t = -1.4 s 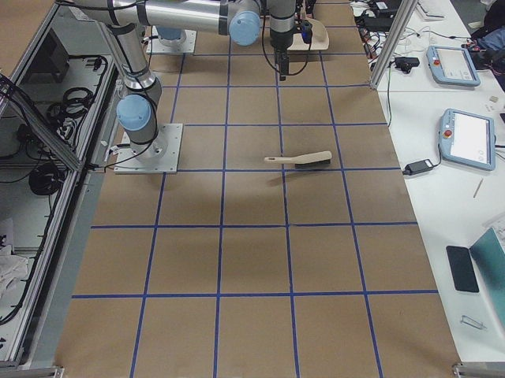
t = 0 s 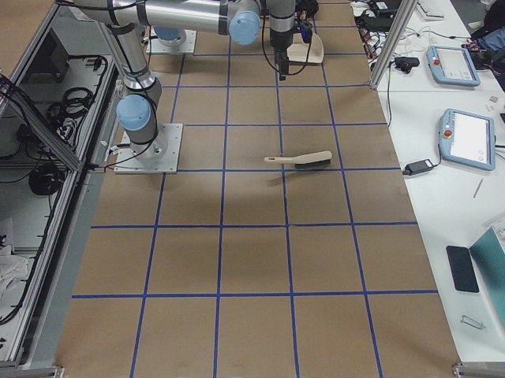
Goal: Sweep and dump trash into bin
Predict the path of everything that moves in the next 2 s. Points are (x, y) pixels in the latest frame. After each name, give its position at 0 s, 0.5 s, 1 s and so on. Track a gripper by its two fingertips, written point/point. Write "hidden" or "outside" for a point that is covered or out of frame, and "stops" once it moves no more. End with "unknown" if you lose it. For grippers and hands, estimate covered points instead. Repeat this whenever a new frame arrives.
robot's left gripper: (304, 25)/(298, 24) (308, 22)/(295, 21) (313, 5)/(298, 7) outside outside

